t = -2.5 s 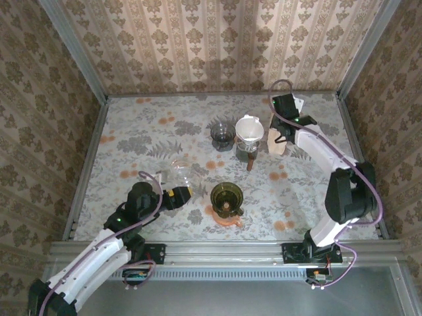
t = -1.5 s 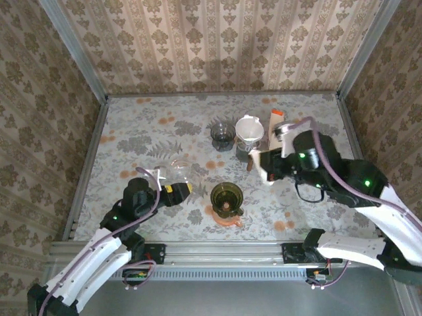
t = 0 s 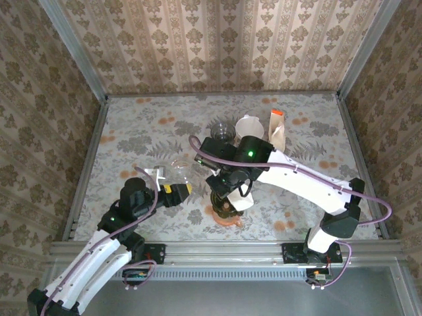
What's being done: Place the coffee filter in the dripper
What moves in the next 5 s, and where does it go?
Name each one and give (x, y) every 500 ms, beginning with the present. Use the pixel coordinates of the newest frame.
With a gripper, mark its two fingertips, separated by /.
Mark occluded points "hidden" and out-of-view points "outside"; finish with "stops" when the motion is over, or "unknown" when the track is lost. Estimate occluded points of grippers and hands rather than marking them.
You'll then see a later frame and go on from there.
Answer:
white paper coffee filter: (238, 196) (235, 196) (231, 196) (227, 195) stops
robot's left gripper: (179, 187)/(190, 186) (180, 187)/(190, 187) (180, 186)/(191, 185) (182, 184)/(191, 184) (199, 179)/(210, 184) (203, 187)/(214, 192) (204, 193)/(214, 199) (204, 194)/(214, 199) (204, 191)/(216, 198) (207, 194)/(215, 198) (207, 196)/(214, 199)
robot's right gripper: (220, 186)/(220, 186) (217, 190)/(218, 189) (217, 193)/(218, 193) (213, 193)/(223, 186) (229, 190)/(244, 181) (235, 192)/(251, 182) (235, 191)/(251, 182) (235, 195)/(250, 186) stops

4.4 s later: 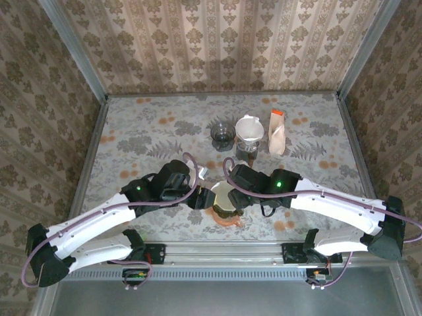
robot's right gripper: (235, 196)/(249, 187) (235, 195)/(250, 187) (227, 193)/(242, 184) (224, 197)/(239, 189) (224, 198)/(238, 190) (223, 198)/(238, 190) (223, 197)/(238, 189) (231, 191)/(247, 184) (239, 192)/(249, 187) stops

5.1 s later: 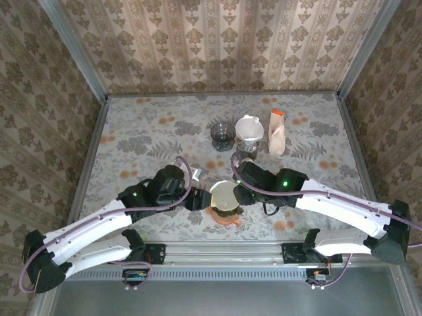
robot's left gripper: (204, 195)/(212, 198) (202, 194)/(213, 198) (201, 193)/(213, 197) (191, 187)/(202, 192) (179, 200)/(191, 202) (178, 202)/(190, 202) (174, 196)/(185, 194) (176, 198)/(186, 196) (174, 194)/(183, 191) (168, 179)/(178, 175) (184, 147)/(194, 144)
robot's right gripper: (239, 192)/(249, 188) (237, 193)/(251, 187) (236, 190)/(252, 183) (246, 186)/(263, 179) (255, 206)/(269, 201) (241, 225)/(252, 217) (238, 224)/(249, 216) (234, 223)/(243, 215) (235, 220)/(241, 216) (237, 217)/(241, 214) (237, 216)/(241, 213)

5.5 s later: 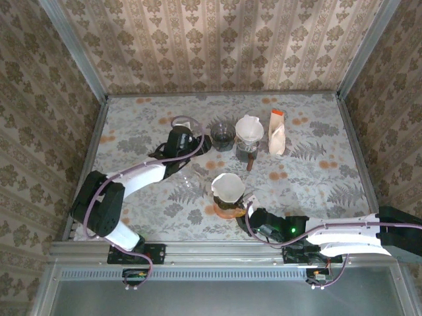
white paper coffee filter: (228, 188) (229, 187) (229, 185) (226, 177) (212, 162) (193, 147) (183, 134) (180, 129) stops
olive green dripper: (228, 193) (229, 192) (229, 191) (226, 182) (212, 168) (194, 152) (183, 140) (181, 135) stops
orange glass carafe: (228, 207) (228, 206) (229, 205) (226, 197) (214, 184) (197, 169) (187, 157) (184, 153) stops
clear glass carafe: (181, 172) (176, 177) (170, 181) (164, 187) (162, 190) stops
robot's left gripper: (198, 143)/(208, 140) (199, 150)/(209, 147) (188, 163)/(198, 160) (174, 169)/(184, 166) (164, 162)/(174, 157) (153, 168)/(164, 163) (152, 173)/(162, 168) (151, 174)/(161, 168) (150, 176)/(161, 170) (141, 179)/(154, 171) (138, 181)/(151, 172)
robot's right gripper: (237, 215)/(242, 212) (237, 214)/(242, 211) (238, 214)/(242, 211) (233, 208)/(237, 205) (219, 195)/(223, 192) (199, 176)/(202, 174) (190, 166)/(194, 163) (183, 164)/(188, 160) (183, 168)/(191, 163) (175, 182)/(184, 173) (165, 192)/(171, 182)

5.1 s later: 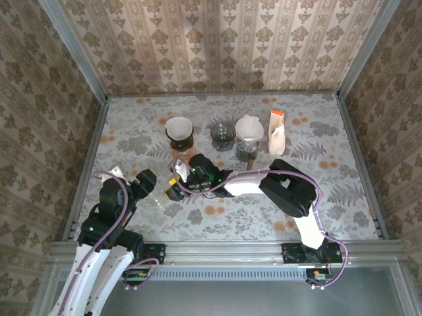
clear glass carafe: (160, 192) (161, 194) (174, 195) (192, 196) (215, 203) (220, 203) stops
robot's left gripper: (138, 181)/(151, 172) (138, 182)/(150, 172) (139, 183)/(151, 174) (151, 182)/(161, 174) (172, 181)/(184, 178) (189, 177)/(201, 178) (211, 161)/(223, 165) (216, 157)/(226, 161) (212, 151)/(223, 155) (212, 146)/(223, 150) (216, 146)/(223, 148)
robot's right gripper: (165, 193)/(170, 183) (165, 201)/(169, 191) (171, 202)/(173, 199) (205, 212)/(207, 209) (225, 219)/(228, 216) (232, 220)/(243, 212) (242, 210)/(255, 203) (244, 209)/(257, 201) (246, 208)/(259, 200) stops

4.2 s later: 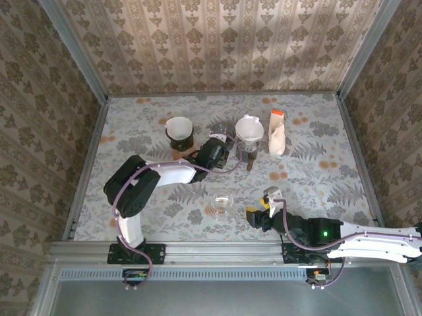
smoky grey dripper: (223, 136) (223, 136) (224, 135) (226, 135) (223, 133) (219, 130) (218, 118) (217, 109) (218, 138) (220, 186) (220, 189)
robot's left gripper: (212, 148)/(223, 152) (213, 145)/(223, 149) (217, 145)/(222, 147) (220, 146)/(222, 147) (216, 145)/(219, 146) (214, 143)/(216, 143) (211, 131)/(214, 132) (211, 118)/(214, 119) (205, 164)/(208, 166) (207, 196)/(210, 198) (209, 198)/(211, 201)
robot's right gripper: (247, 208)/(260, 200) (248, 209)/(261, 201) (249, 210)/(262, 202) (249, 210)/(262, 203) (249, 210)/(262, 202) (249, 210)/(262, 202) (249, 210)/(262, 202) (249, 210)/(262, 202) (252, 204)/(267, 198) (257, 199)/(272, 194) (258, 199)/(273, 194)

